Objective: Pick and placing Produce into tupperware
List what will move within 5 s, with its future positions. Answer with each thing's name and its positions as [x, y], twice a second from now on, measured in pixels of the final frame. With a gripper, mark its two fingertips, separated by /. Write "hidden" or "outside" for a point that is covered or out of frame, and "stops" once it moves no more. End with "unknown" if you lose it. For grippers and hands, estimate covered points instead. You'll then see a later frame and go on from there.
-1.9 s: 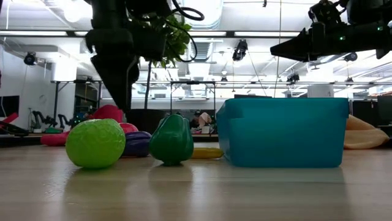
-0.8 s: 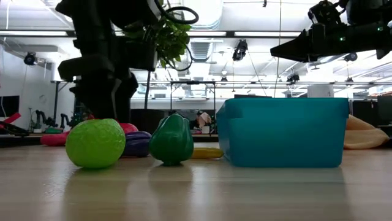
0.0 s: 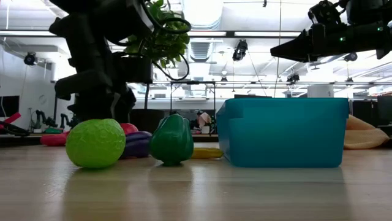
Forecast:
red round toy fruit: [124, 138] [126, 138] [126, 138] [138, 123] [175, 90] [224, 81] [244, 100] hidden hidden hidden hidden
robot's left gripper: [129, 142]/[118, 146] [134, 140]/[125, 146] [133, 141]/[126, 145] [142, 132]/[134, 136] [181, 83]/[176, 82] [231, 83]/[230, 85] [244, 106]/[244, 112] [242, 106]/[243, 114] [199, 86]/[203, 86] [153, 99]/[171, 95] [136, 116]/[156, 114]

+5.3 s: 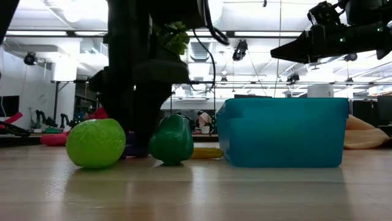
purple toy eggplant: [132, 145] [132, 145] [132, 143] [142, 135] [194, 100] [246, 64] [255, 77] [250, 93] [250, 93] hidden hidden
robot's left gripper: [126, 139]/[144, 143] [124, 147]/[139, 154] [128, 149]/[132, 152] [129, 140]/[129, 142] [182, 91]/[181, 92] [244, 66]/[246, 65] [253, 80]/[256, 79] [244, 96]/[247, 95] [247, 94]/[251, 93] [245, 95]/[250, 93] [219, 68]/[218, 62]

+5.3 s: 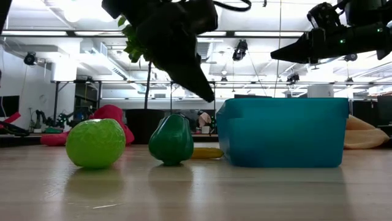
small yellow toy corn: [202, 153] [202, 153] [202, 153] [201, 153] [201, 153] [200, 153] [197, 126] [193, 99] [230, 85] hidden hidden
dark green bell pepper: [171, 141] [171, 141] [171, 141] [167, 141] [160, 141] [154, 141] stops
robot's left gripper: [212, 95]/[210, 92] [205, 114]/[203, 110] [206, 118]/[205, 113] [207, 138]/[208, 136] [201, 149]/[201, 149] [199, 158]/[198, 159] [182, 156]/[181, 156] [187, 106]/[187, 106] [235, 74]/[235, 74] [243, 108]/[243, 108] [247, 103]/[247, 103]

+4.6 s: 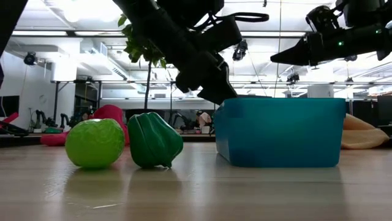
robot's left gripper: [243, 108]/[243, 108] [248, 102]/[248, 103] [239, 92]/[239, 94] [189, 20]/[174, 6] [145, 42]/[114, 21] [129, 60]/[94, 44] [118, 83]/[77, 82] [153, 80]/[121, 76] [161, 109]/[133, 103] [163, 127]/[135, 124] [164, 127]/[137, 122]

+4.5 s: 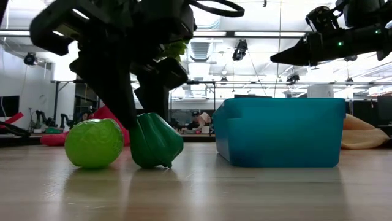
dark green bell pepper: [154, 141] [154, 141] [155, 141] [158, 141] [162, 141] [162, 141] [162, 141] [163, 141] [164, 141] [165, 140] [167, 139]
bright green lime: [94, 144] [90, 143] [85, 143] [80, 142] stops
robot's left gripper: [163, 127]/[135, 124] [164, 127]/[137, 122] [162, 151]/[134, 151] [167, 150]/[139, 149] [173, 146]/[144, 147] [174, 146]/[142, 148] [177, 145]/[139, 151] [178, 143]/[144, 146] [173, 142]/[147, 136] [173, 142]/[147, 136] [170, 139]/[155, 135]

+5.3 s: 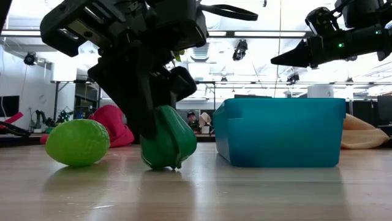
dark green bell pepper: [168, 138] [183, 97] [214, 70] [248, 78] [255, 80] hidden hidden hidden hidden hidden hidden
robot's left gripper: [170, 137]/[154, 133] [180, 102]/[166, 96] [217, 61]/[211, 58] [251, 73]/[249, 74] [251, 78]/[248, 79] [249, 80]/[248, 80] [240, 62]/[242, 49] [176, 66]/[188, 44] [146, 74]/[157, 65] [127, 73]/[144, 66] [106, 77]/[128, 68]
robot's right gripper: [275, 61]/[275, 60] [275, 61]/[275, 60] [275, 61]/[275, 61] [275, 64]/[276, 63] [275, 65]/[276, 64] [275, 64]/[276, 64] [275, 64]/[276, 63] [275, 64]/[276, 63] [275, 64]/[276, 64] [275, 64]/[276, 64] [276, 67]/[277, 68]

